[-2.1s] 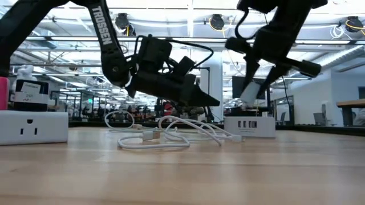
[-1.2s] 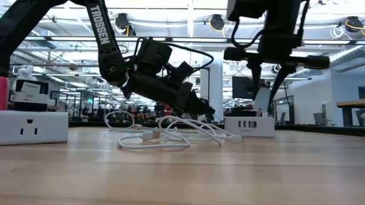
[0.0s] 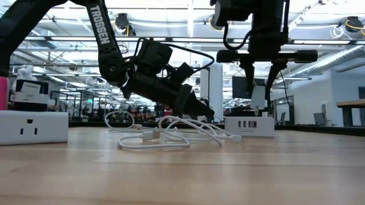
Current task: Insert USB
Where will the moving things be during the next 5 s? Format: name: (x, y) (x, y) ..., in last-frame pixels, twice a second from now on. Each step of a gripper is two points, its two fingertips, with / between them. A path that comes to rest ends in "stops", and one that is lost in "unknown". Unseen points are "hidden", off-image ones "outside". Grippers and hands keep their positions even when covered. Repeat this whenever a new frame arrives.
white charger block: (258, 97) (260, 99) (260, 100) (259, 103) (257, 105) (257, 107) (257, 107) (257, 107) (267, 107) (284, 107) (299, 107)
white power strip with USB ports: (249, 127) (249, 127) (249, 127) (250, 127) (250, 127) (250, 126) (250, 126) (250, 126) (260, 127) (275, 127) (290, 127)
robot's left gripper: (213, 107)/(213, 107) (213, 109)/(213, 109) (213, 109)/(213, 109) (212, 109)/(212, 109) (212, 110)/(212, 110) (212, 110)/(212, 110) (215, 103)/(215, 103) (205, 84)/(205, 83) (204, 86)/(204, 86) (204, 86)/(204, 86) (204, 78)/(204, 78)
robot's right gripper: (264, 98)/(255, 98) (268, 101)/(259, 101) (266, 103)/(258, 102) (267, 105)/(259, 105) (267, 110)/(259, 109) (258, 98)/(241, 95) (245, 78)/(245, 78) (257, 96)/(257, 96) (256, 105)/(256, 105) (274, 107)/(274, 107) (291, 91)/(291, 91)

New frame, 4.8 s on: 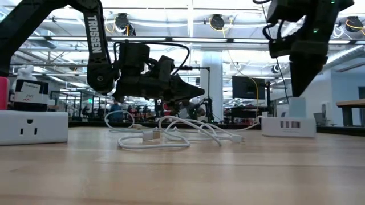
robot's left gripper: (204, 85)/(204, 85) (203, 72)/(203, 72) (198, 65)/(198, 65) (172, 56)/(172, 56) (151, 45)/(151, 44) (152, 37)/(152, 37) (152, 41)/(152, 39) (151, 45)/(152, 42) (148, 54)/(150, 53) (146, 62)/(148, 62) (146, 65)/(147, 65)
robot's right gripper: (297, 98)/(297, 98) (273, 78)/(273, 79) (227, 59)/(227, 59) (210, 78)/(212, 80) (195, 85)/(196, 87) (187, 69)/(189, 72) (187, 69)/(189, 72) (183, 64)/(187, 67) (179, 95)/(184, 96) (184, 91)/(189, 92) (195, 102)/(199, 103)

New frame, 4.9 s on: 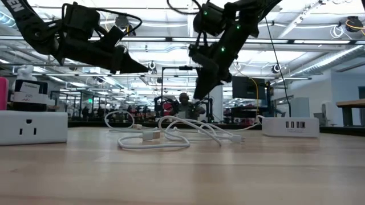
robot's left gripper: (146, 65)/(147, 65) (146, 65)/(147, 65) (146, 65)/(147, 65) (141, 75)/(143, 76) (141, 77)/(143, 77) (142, 91)/(143, 92) (140, 112)/(141, 115) (135, 125)/(136, 128) (141, 121)/(141, 121) (145, 98)/(145, 98) (143, 118)/(144, 122)
robot's right gripper: (195, 99)/(199, 100) (188, 99)/(193, 99) (178, 103)/(183, 104) (164, 100)/(169, 101) (161, 98)/(167, 99) (156, 72)/(160, 74) (163, 72)/(166, 75) (164, 73)/(166, 75) (168, 73)/(169, 74) (183, 43)/(184, 48) (181, 43)/(182, 47)

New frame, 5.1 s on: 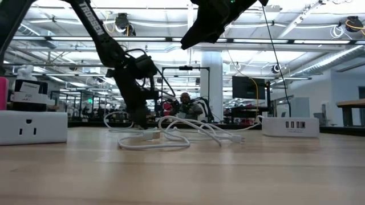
white USB cable: (137, 125) (139, 124) (161, 104) (163, 99) (164, 95) (166, 90) (169, 92) (174, 91) (172, 87) (167, 84) (166, 83)
robot's left gripper: (143, 122)/(144, 126) (144, 116)/(144, 117) (156, 60)/(156, 60) (145, 29)/(145, 29) (151, 18)/(151, 18) (153, 26)/(153, 26) (155, 28)/(155, 28) (160, 27)/(160, 27) (156, 8)/(158, 7) (153, 13)/(151, 6) (158, 8)/outside
robot's right gripper: (181, 43)/(182, 47) (182, 43)/(183, 47) (202, 42)/(201, 48) (185, 14)/(185, 29) outside/(176, 15) outside/(168, 4) (154, 16)/(163, 29) (159, 25)/(159, 26) (153, 13)/(153, 13) outside outside

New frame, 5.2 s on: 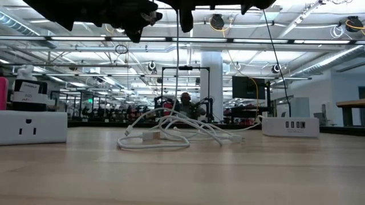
white USB cable: (165, 83) (163, 83) (151, 84) (130, 84) (102, 86) (84, 86) (84, 87) (83, 86) stops
robot's left gripper: (161, 7)/outside (161, 8)/(161, 7) outside outside outside (13, 11)/(10, 9) (31, 22)/(29, 20) outside outside outside outside
robot's right gripper: outside outside outside outside/(156, 13) outside outside/(146, 7) outside/(145, 8) outside/(127, 9) outside/(122, 12) outside/(79, 11) (107, 13)/(116, 31)

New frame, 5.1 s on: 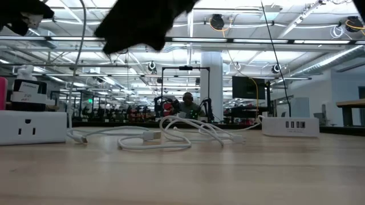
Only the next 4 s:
white USB cable: (82, 87) (83, 86) (85, 85) (87, 87) (91, 87) (96, 87) (95, 97) (96, 102) (98, 103)
white power strip with side outlets: (24, 128) (24, 128) (24, 128) (19, 128) (49, 127) (88, 126) (83, 126) (78, 127) (79, 127)
pink USB charger: (1, 94) (1, 94) (1, 94) hidden hidden (82, 99) (78, 97) (73, 96) (75, 98)
black labelled charger: (30, 96) (30, 96) (30, 96) (24, 94) (62, 96) (111, 99) (107, 98) (104, 98) (105, 99)
robot's left gripper: outside outside outside (69, 0)/outside outside outside (77, 40)/(77, 38) (83, 55)/(83, 54) (92, 65)/(93, 64)
robot's right gripper: (98, 44)/(105, 57) (73, 85)/(78, 91) (55, 94)/(60, 99) (35, 125)/(42, 124) (53, 131)/(57, 130) (129, 131)/(125, 130) (123, 128)/(118, 128) (118, 127)/(114, 127) (119, 128)/(114, 128)

